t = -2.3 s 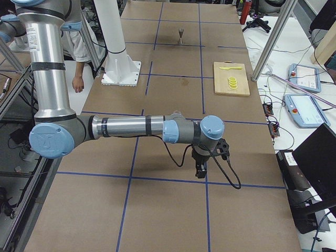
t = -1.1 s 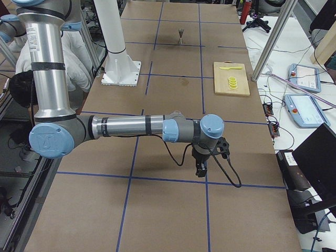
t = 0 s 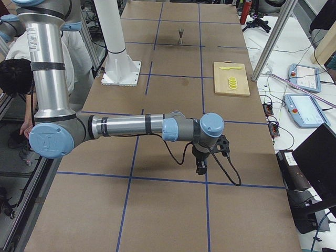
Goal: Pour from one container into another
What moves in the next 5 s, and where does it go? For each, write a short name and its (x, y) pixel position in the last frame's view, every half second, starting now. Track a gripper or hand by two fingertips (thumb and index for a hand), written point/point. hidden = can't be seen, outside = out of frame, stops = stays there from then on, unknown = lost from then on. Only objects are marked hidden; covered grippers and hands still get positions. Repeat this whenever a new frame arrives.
human hand on the left: (27, 133)/(20, 135) (19, 137)/(12, 142) outside outside outside (10, 143)/(3, 148) outside outside outside outside outside
human hand on the right: outside outside outside (67, 116)/(69, 121) (66, 113)/(68, 118) (62, 105)/(64, 110) (55, 89)/(55, 93) (51, 60)/(49, 63) outside outside outside
robot's left gripper: (193, 2)/(191, 5) (197, 3)/(195, 7) (195, 18)/(193, 22) (186, 21)/(184, 24) (182, 21)/(181, 24) (177, 26)/(176, 29) (173, 29)/(171, 32) (171, 31)/(169, 35) (171, 35)/(169, 39) (172, 36)/(170, 41) (176, 35)/(175, 40)

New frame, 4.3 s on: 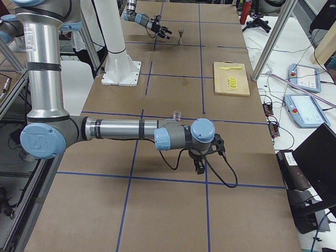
robot's left gripper: (171, 36)/(169, 41) (174, 35)/(172, 40) (178, 35)/(177, 40) (181, 38)/(180, 43) (183, 38)/(182, 43) (183, 38)/(183, 43) (184, 39)/(184, 42) (184, 39)/(184, 41) stops
robot's right gripper: (192, 152)/(197, 170) (192, 152)/(197, 170) (193, 152)/(198, 170) (193, 152)/(198, 169) (193, 152)/(199, 169) (194, 151)/(199, 169) (194, 151)/(199, 169) (194, 151)/(199, 169) (194, 151)/(199, 168) (196, 148)/(201, 166) (200, 142)/(205, 158)

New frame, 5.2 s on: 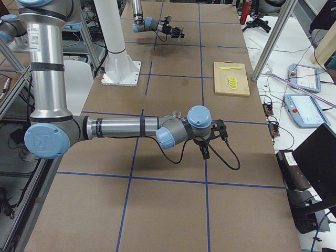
robot's right gripper: (200, 139)/(205, 155) (195, 125)/(198, 140) (185, 108)/(186, 122) (175, 102)/(176, 114) (166, 100)/(167, 110) (167, 103)/(167, 113) (168, 105)/(168, 115) (172, 109)/(171, 120) (175, 112)/(174, 122) (176, 112)/(176, 122) (177, 111)/(177, 121)

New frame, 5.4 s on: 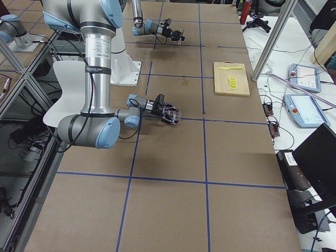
metal jigger: (180, 37) (180, 37) (180, 37) (180, 37) (180, 37) (180, 39) (180, 42) (179, 47) (178, 51) (179, 53) (179, 56)
small clear glass cup: (177, 117) (177, 116) (177, 116) (178, 112) (180, 106) (181, 91) (182, 77) (182, 65) (180, 54) (180, 50) (180, 48)
robot's left gripper: (184, 41)/(184, 42) (184, 41)/(184, 42) (184, 41)/(184, 42) (184, 41)/(184, 42) (184, 41)/(184, 42) (184, 43)/(184, 44) (184, 47)/(183, 48) (182, 52)/(181, 54) (184, 57)/(182, 58) (185, 60)/(184, 61) (185, 62)/(183, 63)
robot's right gripper: (179, 112)/(178, 122) (180, 113)/(179, 123) (180, 114)/(180, 122) (181, 115)/(181, 120) (183, 105)/(184, 110) (185, 91)/(186, 95) (185, 75)/(186, 80) (185, 64)/(186, 68) (182, 56)/(184, 60) (179, 51)/(181, 54) (180, 49)/(182, 51)

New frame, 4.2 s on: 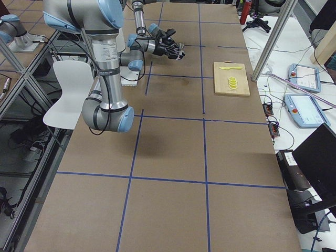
metal jigger: (178, 52) (179, 54) (179, 56) stops
robot's left gripper: (185, 58)/(183, 59) (185, 61)/(184, 62) (185, 63)/(183, 63) stops
robot's right gripper: (181, 54)/(183, 57) (179, 50)/(181, 53) (180, 48)/(183, 50) (182, 46)/(185, 48) (183, 47)/(186, 49) (184, 48)/(187, 48) (184, 50)/(187, 49) stops

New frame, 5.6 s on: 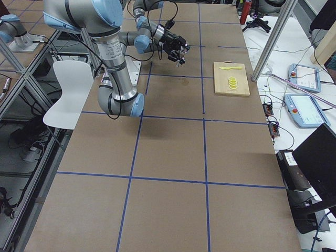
metal jigger: (180, 59) (180, 59) (180, 59) (180, 59) (180, 59) (180, 59) (180, 59) (180, 57) (180, 55) (181, 50) (183, 43)
small clear glass cup: (184, 48) (184, 48) (184, 48) (184, 48) (184, 48) (184, 47) (183, 47) (183, 47) (184, 46) (184, 51) (183, 63)
robot's left gripper: (184, 65)/(182, 66) (184, 65)/(183, 66) (184, 65)/(182, 66) (184, 65)/(183, 66) (184, 65)/(183, 66) (184, 65)/(182, 66) (184, 65)/(183, 66) (185, 64)/(183, 65) (185, 62)/(183, 62) (185, 56)/(183, 57) (187, 49)/(185, 50)
robot's right gripper: (186, 52)/(190, 49) (186, 51)/(190, 49) (186, 51)/(190, 48) (186, 50)/(190, 46) (187, 50)/(190, 46) (187, 50)/(190, 46) (185, 49)/(189, 46) (186, 47)/(189, 45) (186, 48)/(189, 47) (185, 51)/(188, 53) (185, 61)/(187, 65)

